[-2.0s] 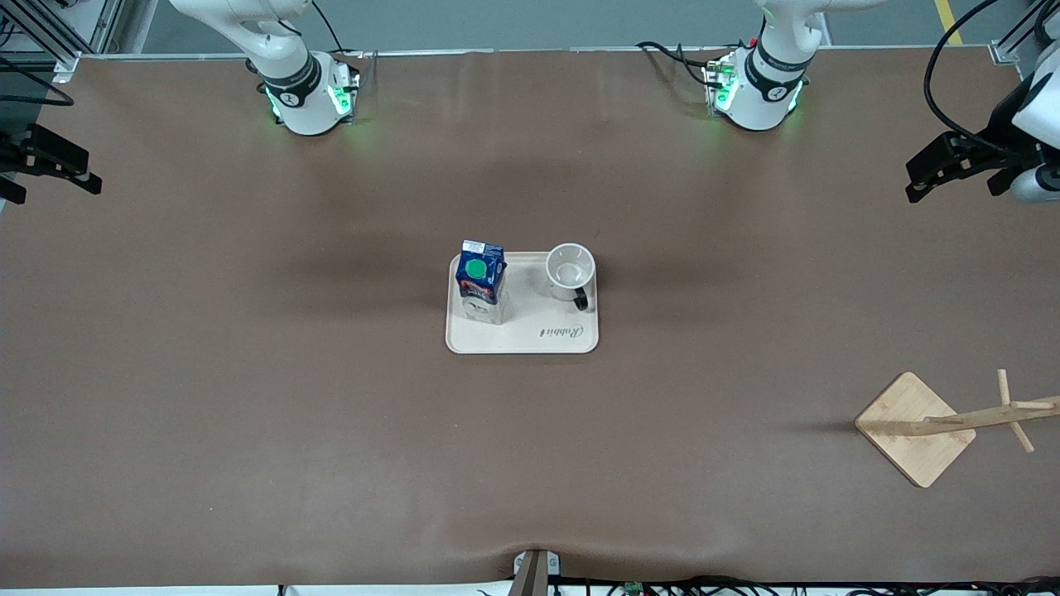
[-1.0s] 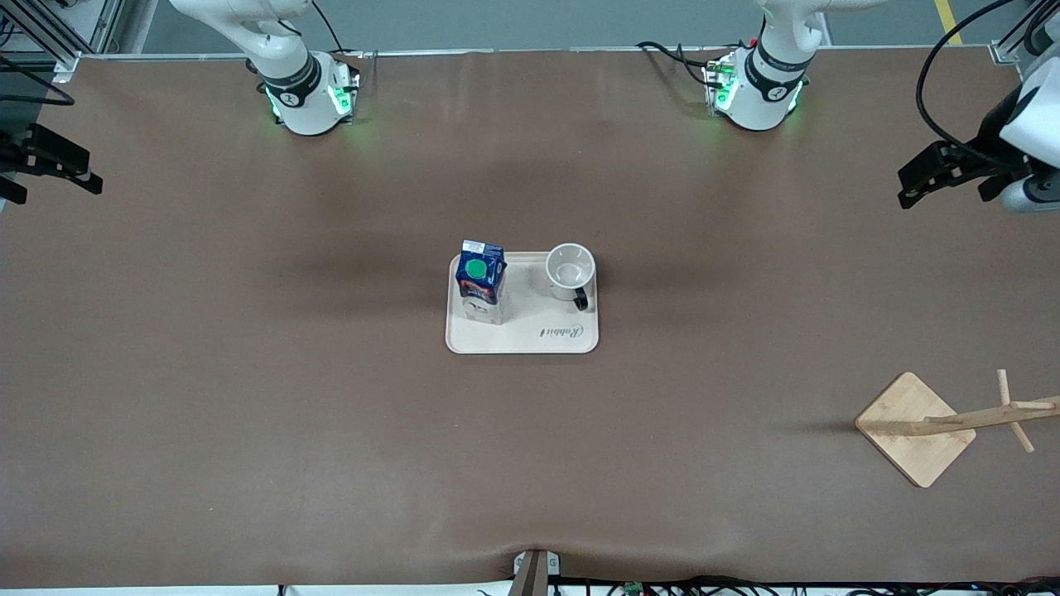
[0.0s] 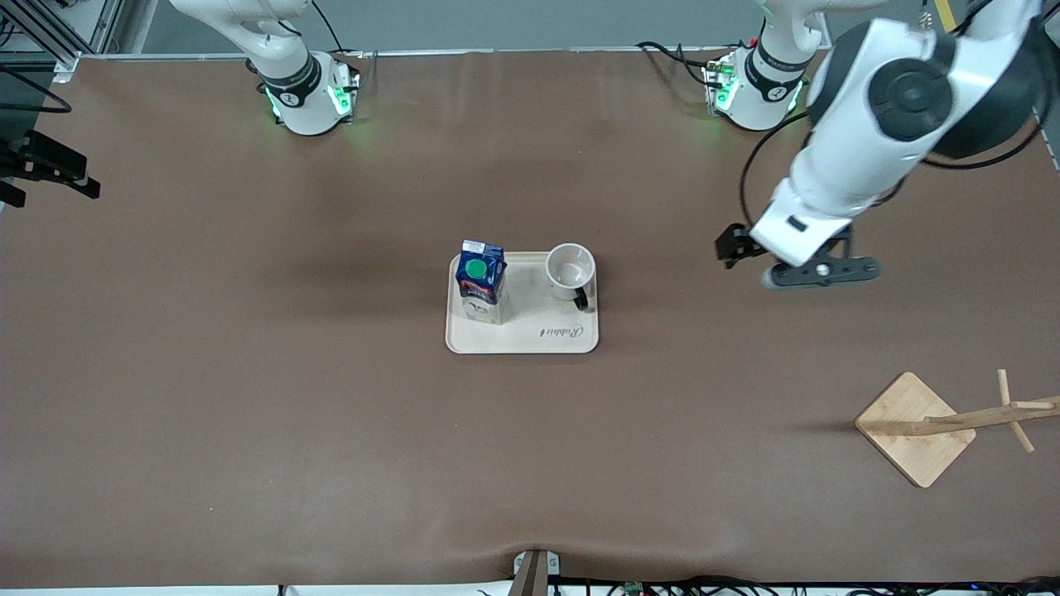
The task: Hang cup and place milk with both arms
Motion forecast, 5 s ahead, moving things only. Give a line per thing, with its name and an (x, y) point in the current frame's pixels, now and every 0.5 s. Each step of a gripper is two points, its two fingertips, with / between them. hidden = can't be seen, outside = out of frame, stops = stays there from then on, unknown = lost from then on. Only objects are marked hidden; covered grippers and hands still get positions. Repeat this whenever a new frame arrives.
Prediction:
white smiley mug: (571, 273) (571, 273) (571, 273) (569, 275) (570, 286) (598, 305) (724, 339) (849, 360) (934, 361) (971, 359) (984, 363)
robot's left gripper: (730, 261)/(789, 257) (627, 264)/(676, 255) (573, 271)/(614, 259) (577, 269)/(593, 263) (578, 274)/(581, 273) (619, 288)/(622, 287) (750, 329)/(754, 327) (893, 350)/(898, 349) (972, 353)/(977, 352) (1010, 348)/(1015, 348) (1023, 355)/(1028, 355)
robot's right gripper: (26, 200)/(96, 192) (26, 200)/(96, 192) (26, 200)/(96, 192) (26, 200)/(95, 192) (28, 200)/(97, 192) (84, 238)/(145, 230) (142, 276)/(198, 266) (289, 265)/(346, 265) (430, 265)/(481, 269) (451, 264)/(500, 271) (461, 261)/(504, 271)

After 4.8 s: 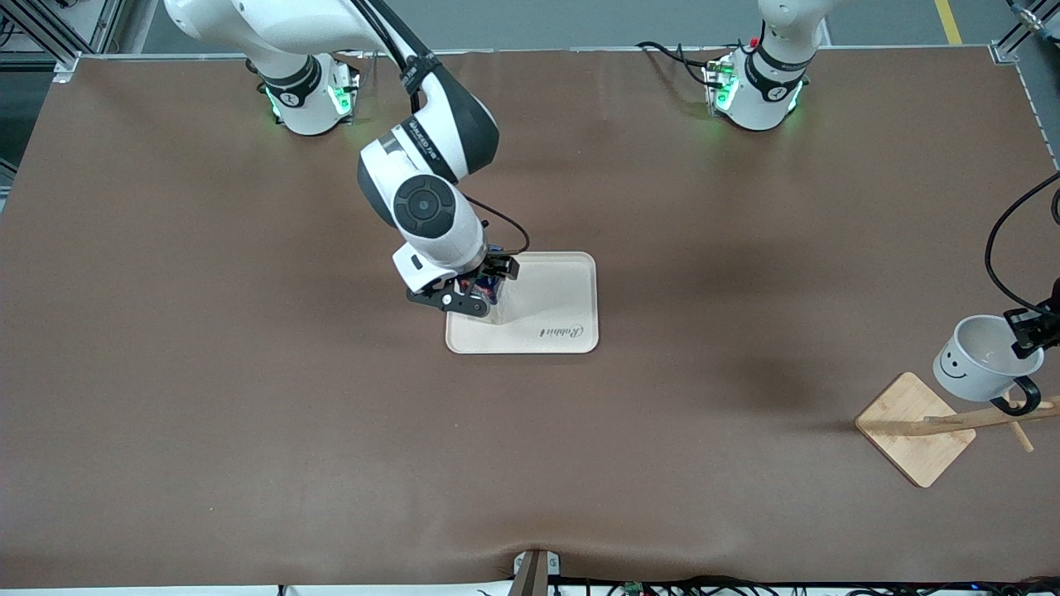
white smiley mug: (984, 361) (986, 366) (989, 383) (990, 403) stops
blue and white milk carton: (480, 281) (477, 281) (461, 281) (406, 281) (321, 283) (236, 286) (210, 286) stops
robot's left gripper: (1020, 353)/(1025, 353) (1021, 358)/(1025, 357) (1013, 365)/(1041, 363) (989, 366)/(1058, 364) (958, 330)/(1026, 328) (936, 279)/(1008, 274) (936, 252)/(1010, 245) (929, 239)/(1006, 233) (917, 226)/(995, 221) (910, 225)/(986, 220) (902, 211)/(978, 207)
robot's right gripper: (454, 264)/(502, 274) (463, 265)/(498, 274) (431, 265)/(463, 281) (370, 262)/(403, 278) (211, 265)/(248, 272) (165, 277)/(196, 276) (170, 275)/(200, 274) (170, 272)/(203, 273) (144, 268)/(190, 269) (77, 294)/(137, 289) (27, 276)/(101, 266)

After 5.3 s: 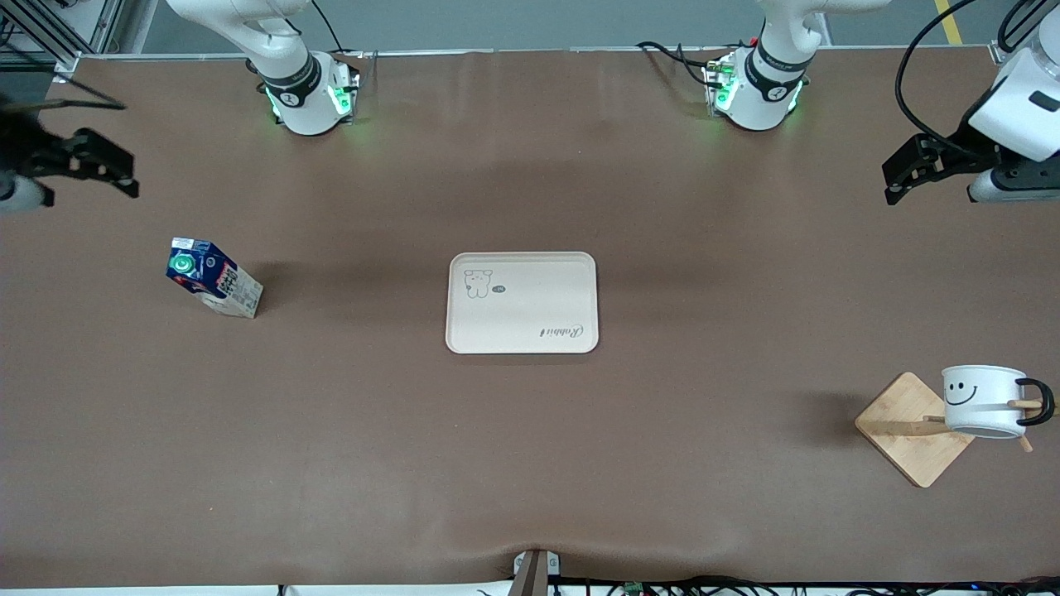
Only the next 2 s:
robot's right gripper: (56, 200)/(135, 191) (54, 194)/(116, 182) (18, 186)/(90, 175) stops

